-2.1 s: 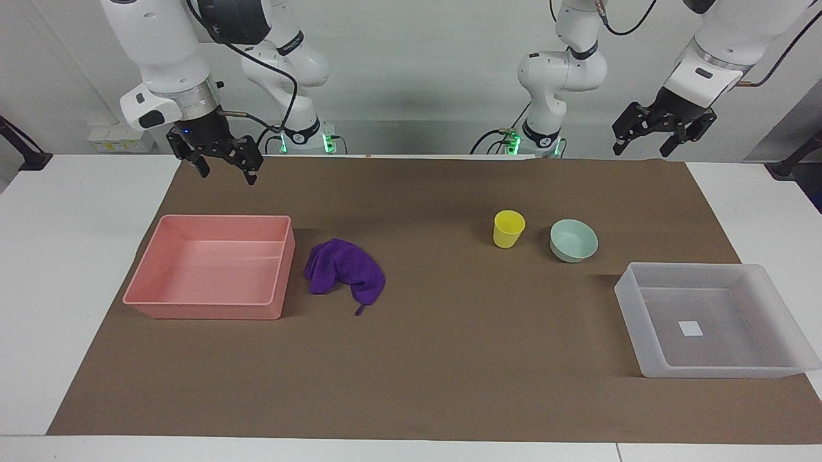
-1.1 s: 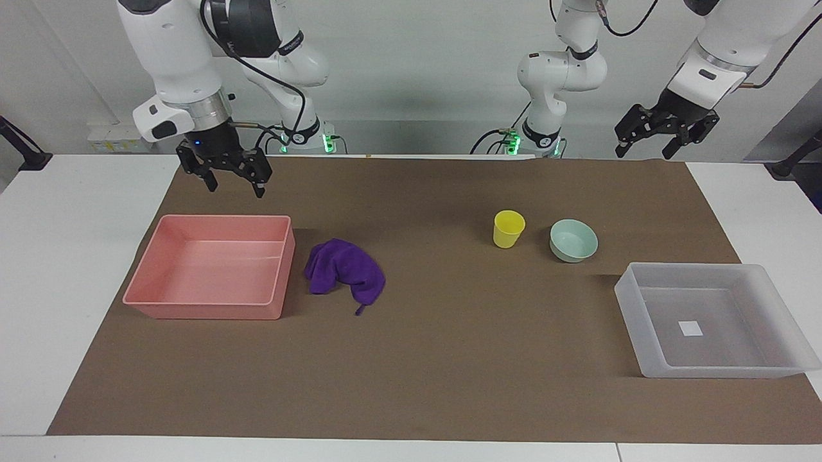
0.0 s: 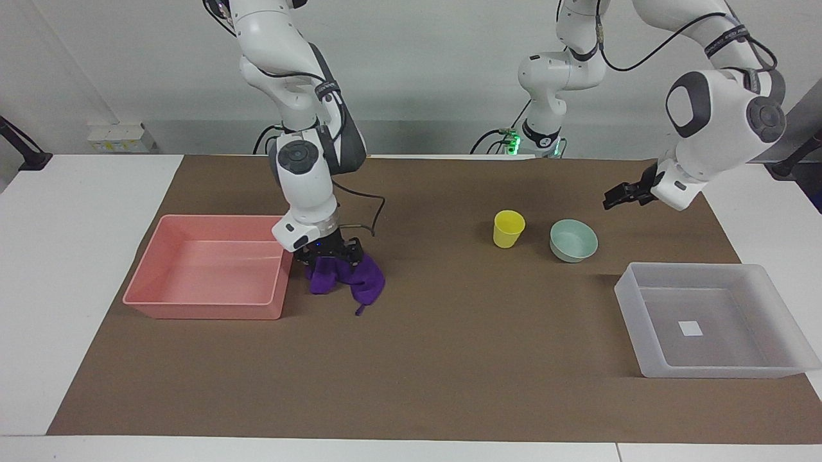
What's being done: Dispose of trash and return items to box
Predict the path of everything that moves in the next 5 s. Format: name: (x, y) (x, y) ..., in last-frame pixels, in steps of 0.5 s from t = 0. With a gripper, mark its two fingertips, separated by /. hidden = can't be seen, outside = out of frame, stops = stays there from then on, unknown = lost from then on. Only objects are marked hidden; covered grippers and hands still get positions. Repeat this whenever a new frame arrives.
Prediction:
purple cloth: (345, 271) (348, 276) (342, 280) (293, 253) (254, 251) (247, 267) (252, 272) stops
pale green bowl: (573, 240) (573, 240) (568, 234) (575, 223) (626, 216) (689, 247) (700, 290) (678, 311) stops
robot's left gripper: (608, 206)/(640, 202) (580, 238)/(607, 233) (576, 235)/(581, 234) (583, 226)/(584, 225) (626, 211)/(627, 211) (717, 240)/(718, 240) (712, 290)/(713, 290) (686, 305)/(687, 304) (690, 316)/(698, 310) (717, 300)/(739, 286) (623, 245)/(655, 239)
robot's right gripper: (315, 269)/(351, 270) (332, 278)/(358, 279) (335, 271)/(340, 271) (284, 236)/(289, 237) (230, 237)/(234, 239) (224, 248)/(242, 254) (200, 199)/(238, 211) (195, 158)/(238, 169) stops

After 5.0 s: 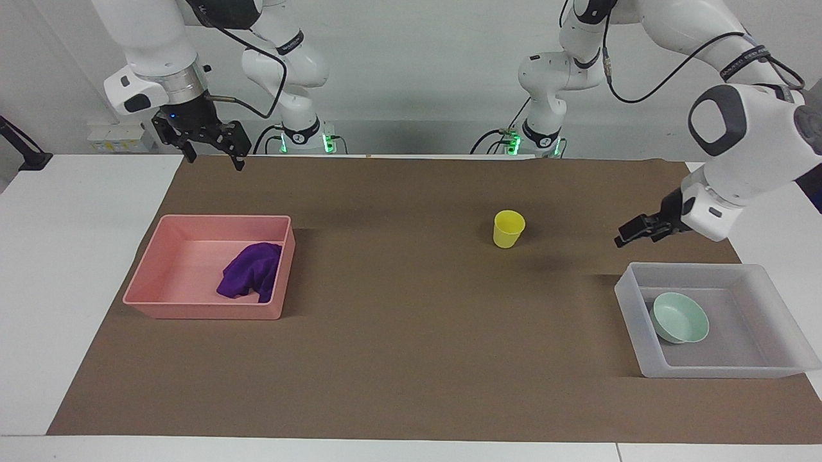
yellow cup: (509, 228) (509, 228) (509, 228) (515, 228) (588, 225) (676, 251) (694, 287) (681, 299) stops
robot's left gripper: (620, 244)/(653, 239) (530, 217)/(563, 219) (514, 225)/(534, 227) (523, 230)/(525, 230) (598, 216)/(599, 216) (712, 248)/(713, 247) (701, 282)/(703, 281) (692, 296)/(698, 294) (696, 298)/(726, 288) (673, 253)/(715, 246) (646, 188)/(689, 182)

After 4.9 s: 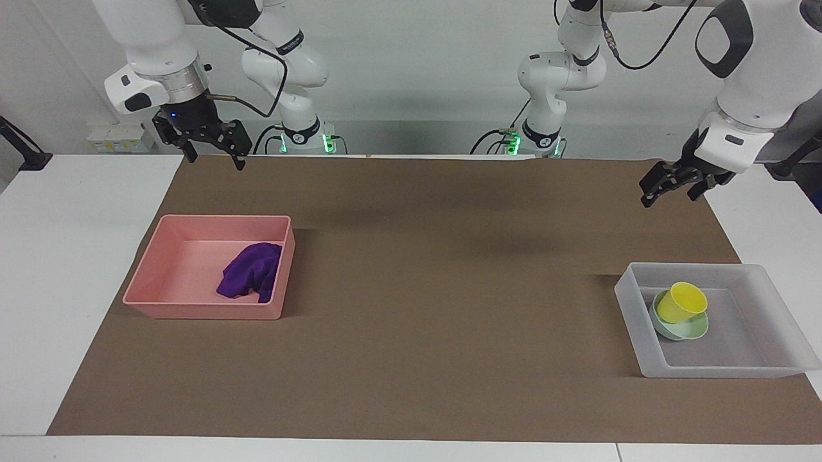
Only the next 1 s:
robot's left gripper: (648, 203)/(691, 197) (623, 181)/(665, 176) (627, 179)/(668, 174)

